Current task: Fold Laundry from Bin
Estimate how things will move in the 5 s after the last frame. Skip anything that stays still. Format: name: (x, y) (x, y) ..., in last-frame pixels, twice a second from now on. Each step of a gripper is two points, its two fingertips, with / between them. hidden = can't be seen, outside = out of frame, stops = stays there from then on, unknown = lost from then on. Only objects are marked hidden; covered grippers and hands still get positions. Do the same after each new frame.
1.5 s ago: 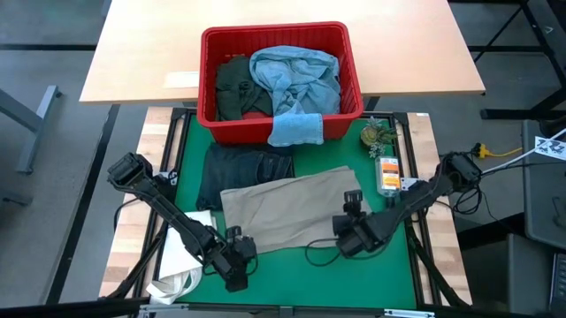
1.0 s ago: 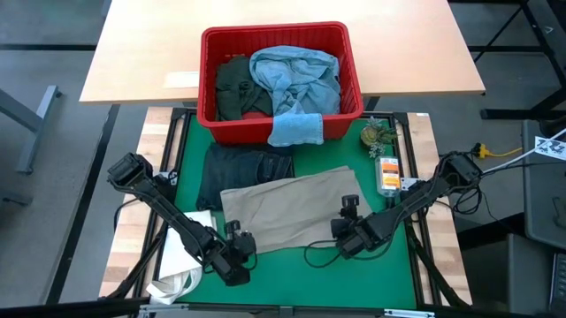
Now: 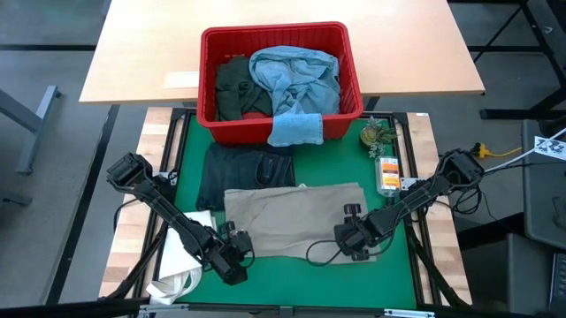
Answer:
right gripper: (351, 246)/(354, 250) (330, 226)/(333, 233) (310, 206)/(312, 216) (289, 186)/(291, 199) (285, 186)/(287, 198) (284, 188)/(285, 198) (284, 190)/(285, 196) (282, 191)/(283, 195) stops

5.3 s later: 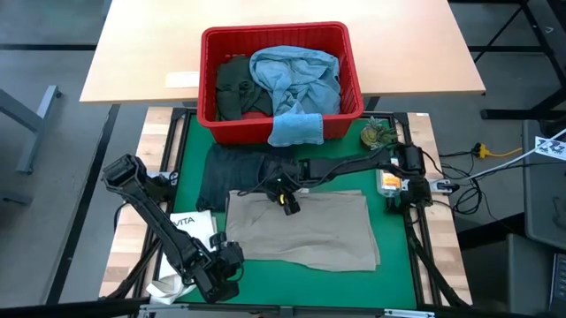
beige trousers: (302, 228) (302, 228) (302, 228) (302, 229) (302, 232) (302, 235) (302, 235) (304, 234) (306, 232) (310, 231) (317, 231)
left gripper: (230, 253)/(233, 251) (231, 253)/(235, 251) (230, 255)/(239, 251) (235, 250)/(247, 243) (250, 239)/(260, 228) (264, 226)/(272, 212) (270, 211)/(275, 201) (270, 205)/(273, 202) (267, 213)/(271, 207) (257, 232)/(264, 221) (249, 245)/(258, 234)
right gripper: (278, 191)/(279, 196) (289, 189)/(293, 201) (313, 213)/(318, 228) (330, 241)/(337, 253) (335, 248)/(340, 256) (340, 254)/(342, 258) (340, 254)/(342, 258) (341, 253)/(344, 257) (345, 245)/(350, 251) (353, 231)/(358, 239) (361, 225)/(365, 230)

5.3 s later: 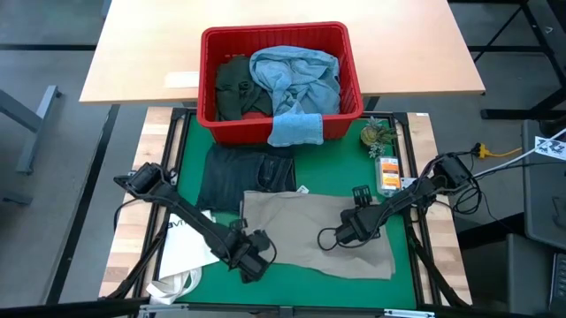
beige trousers: (318, 232) (320, 239) (314, 247) (312, 247) (312, 247) (312, 247) (312, 247) (312, 247) (311, 248) (306, 249) (301, 251)
left gripper: (245, 252)/(255, 243) (248, 252)/(251, 249) (242, 246)/(247, 242) (241, 258)/(252, 250) (243, 265)/(257, 256) (246, 267)/(260, 258) (248, 268)/(262, 259) (249, 268)/(263, 259) (256, 271)/(268, 261) (283, 281)/(288, 269) (305, 290)/(305, 277)
right gripper: (363, 227)/(366, 231) (368, 234)/(371, 238) (366, 248)/(369, 253) (360, 259)/(370, 268) (377, 289)/(390, 298) (381, 294)/(394, 303) (381, 298)/(394, 307) (378, 301)/(387, 308) (374, 303)/(378, 306) (358, 300)/(362, 303) (343, 297)/(347, 299)

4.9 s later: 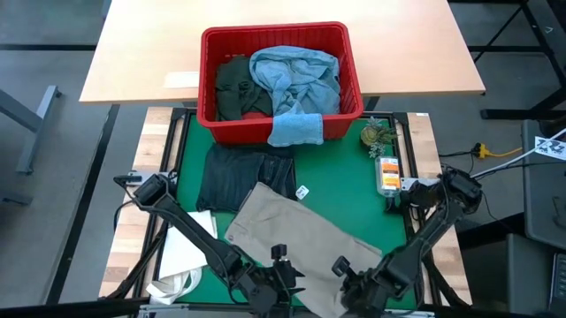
beige trousers: (302, 251) (297, 250) (293, 248) (290, 247) stops
left gripper: (304, 290)/(304, 276) (307, 292)/(307, 281) (311, 295)/(309, 286) (313, 296)/(312, 290) (314, 293)/(313, 288) (312, 290)/(311, 287) (308, 289)/(307, 286) (306, 289)/(305, 285) stops
right gripper: (345, 298)/(348, 300) (337, 293)/(340, 296) (328, 288)/(331, 291) (321, 282)/(324, 285) (319, 272)/(321, 275) (317, 268)/(320, 272) (317, 269)/(320, 272) (317, 268)/(320, 273) (322, 266)/(327, 274) (336, 264)/(343, 276) (357, 271)/(368, 282)

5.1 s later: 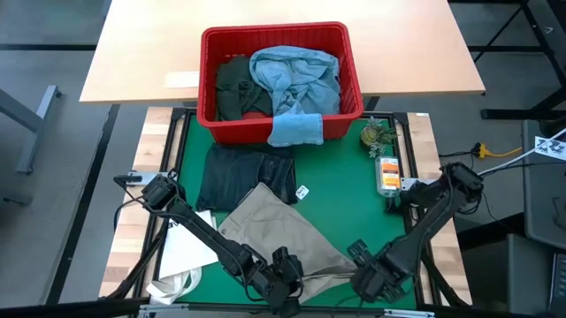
beige trousers: (286, 246) (286, 246) (286, 246) (285, 246) (280, 246) (274, 243) (268, 236) (264, 230) stops
left gripper: (303, 289)/(302, 285) (303, 289)/(302, 285) (303, 289)/(302, 285) (302, 289)/(301, 286) (294, 292)/(294, 289) (278, 284)/(278, 281) (248, 258)/(250, 258) (223, 240)/(226, 242) (219, 238)/(223, 238) (219, 236)/(223, 237) (213, 240)/(222, 243)
right gripper: (362, 273)/(372, 284) (363, 272)/(372, 281) (362, 274)/(365, 278) (356, 276)/(359, 280) (341, 274)/(344, 278) (320, 256)/(322, 260) (291, 214)/(293, 218) (265, 182)/(267, 185) (263, 180)/(264, 184) (262, 178)/(264, 182) (267, 176)/(271, 185)

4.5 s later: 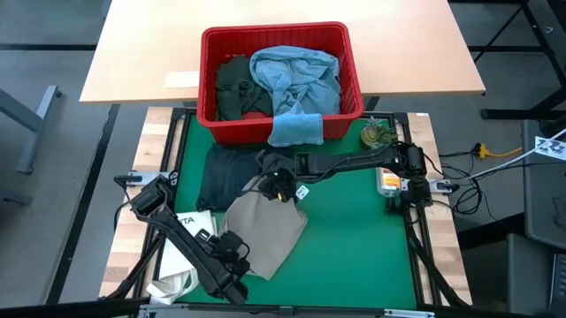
left gripper: (219, 236)/(223, 237) (213, 240)/(222, 243) (216, 240)/(229, 246) (224, 243)/(238, 244) (225, 245)/(237, 244) (236, 256)/(248, 253) (250, 269)/(261, 264) (256, 273)/(259, 270) (257, 269)/(261, 266) (266, 254)/(270, 251) (266, 251)/(270, 249)
right gripper: (262, 178)/(264, 182) (267, 176)/(271, 185) (277, 194)/(283, 207) (287, 212)/(292, 225) (288, 215)/(294, 226) (293, 221)/(296, 229) (298, 228)/(300, 232) (300, 230)/(302, 233) (298, 224)/(300, 228) (301, 223)/(302, 226) (305, 224)/(307, 228)

